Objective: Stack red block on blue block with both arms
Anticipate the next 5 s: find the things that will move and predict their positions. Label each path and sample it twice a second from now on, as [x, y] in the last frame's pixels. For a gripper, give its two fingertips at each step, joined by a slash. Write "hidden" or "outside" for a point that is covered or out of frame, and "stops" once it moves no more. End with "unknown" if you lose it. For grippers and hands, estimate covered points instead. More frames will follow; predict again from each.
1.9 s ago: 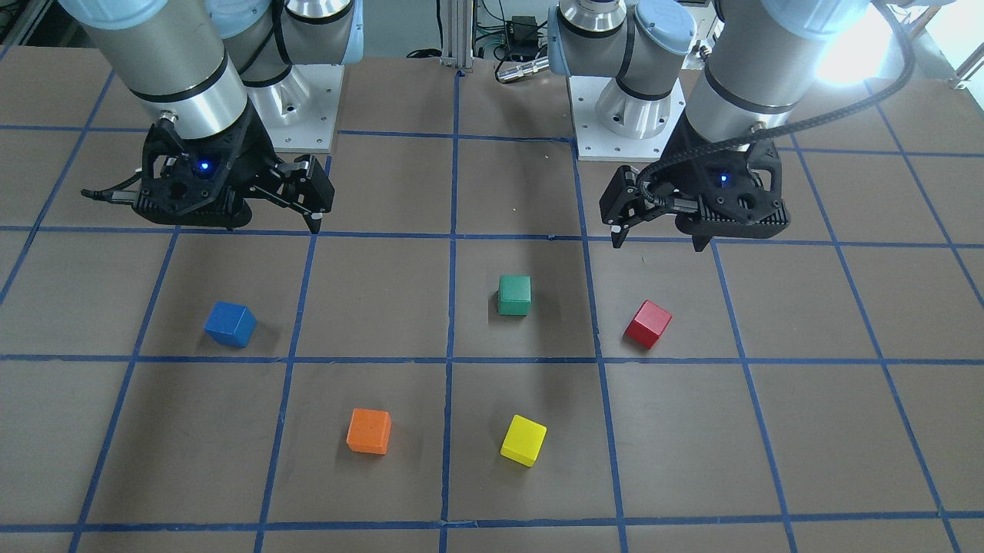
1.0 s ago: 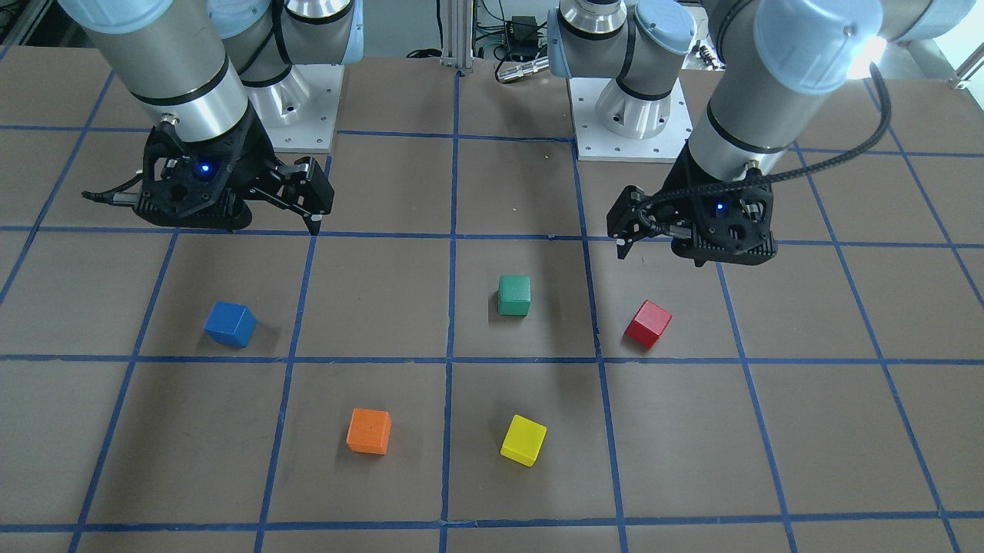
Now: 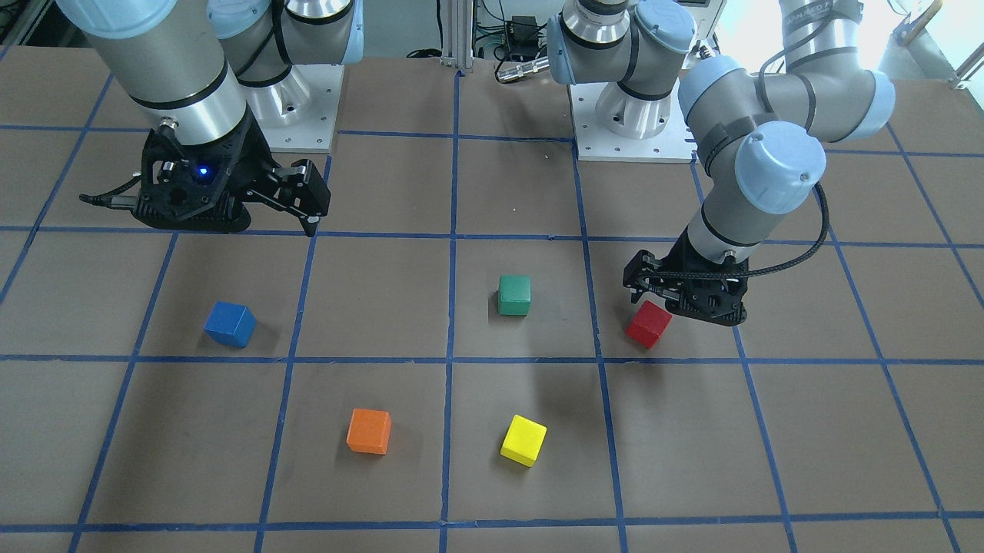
red block: [649, 324] [650, 328] [652, 331] [653, 335] [616, 333] [578, 331] [540, 329] [459, 322] [438, 321] [424, 321] [420, 321]
robot's left gripper: [696, 318]/[640, 302] [684, 328]/[634, 306] [676, 332]/[630, 310] [671, 339]/[642, 325] [680, 342]/[647, 331] [619, 339]/[582, 332] [533, 334]/[497, 330] [479, 319]/[446, 317] [446, 313]/[414, 312] [438, 322]/[405, 320] [460, 322]/[403, 318]

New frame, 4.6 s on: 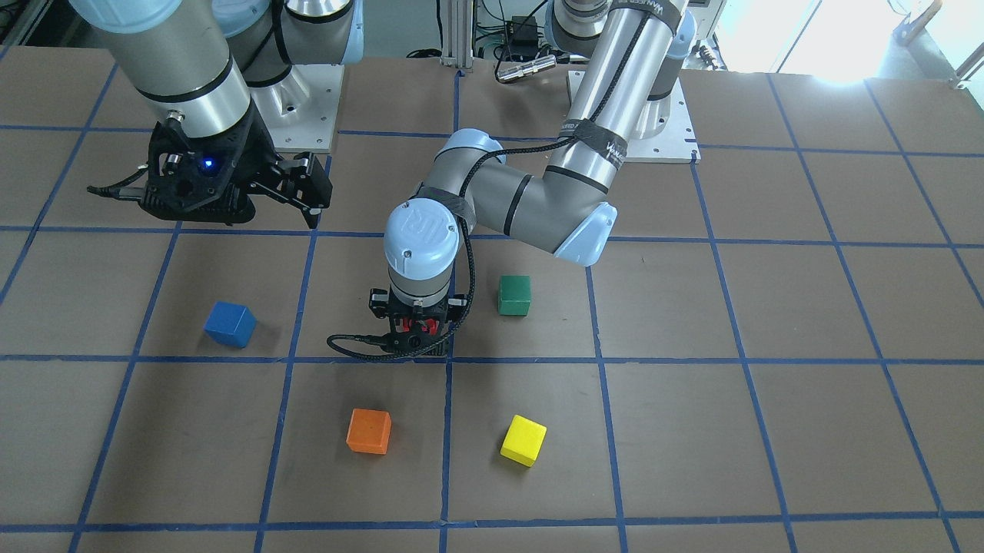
red block: [420, 321] [420, 321] [420, 321] [420, 321] [420, 321] [420, 321] [420, 321] [377, 314] [333, 308] [288, 302] [246, 300]
robot's left gripper: [443, 322]/[398, 320] [476, 323]/[417, 320] [571, 302]/[506, 297] [642, 263]/[574, 258] [660, 241]/[591, 233] [660, 232]/[592, 225] [660, 234]/[592, 226] [659, 235]/[591, 228] [659, 236]/[591, 228] [662, 235]/[593, 227] [669, 234]/[598, 227]
robot's right gripper: [313, 222]/[238, 219] [318, 223]/[245, 219] [355, 238]/[286, 234] [393, 260]/[331, 256] [435, 286]/[378, 282] [449, 301]/[394, 297] [451, 316]/[399, 312] [432, 320]/[400, 318] [395, 311]/[361, 308] [294, 296]/[256, 292] [242, 295]/[204, 292]

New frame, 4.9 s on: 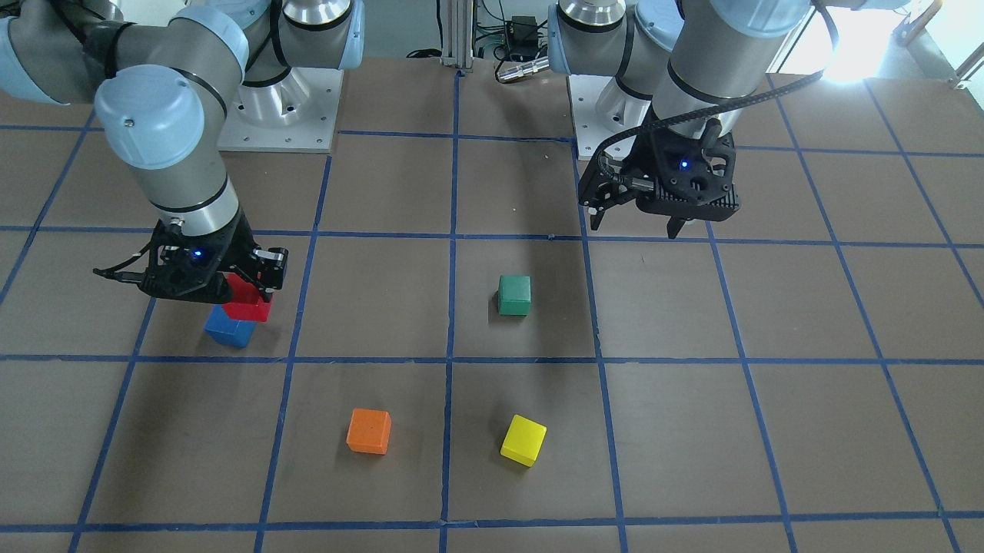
red block: [248, 300] [236, 301] [224, 303] [216, 305] stops
robot's right gripper: [247, 295]/[209, 292] [224, 298]/[188, 292] [228, 299]/[194, 293] [232, 303]/[199, 297] [233, 304]/[200, 298] [234, 304]/[200, 298] [233, 307]/[200, 302] [236, 309]/[196, 302] [227, 310]/[166, 300] [238, 257]/[166, 251] [263, 207]/[186, 204]

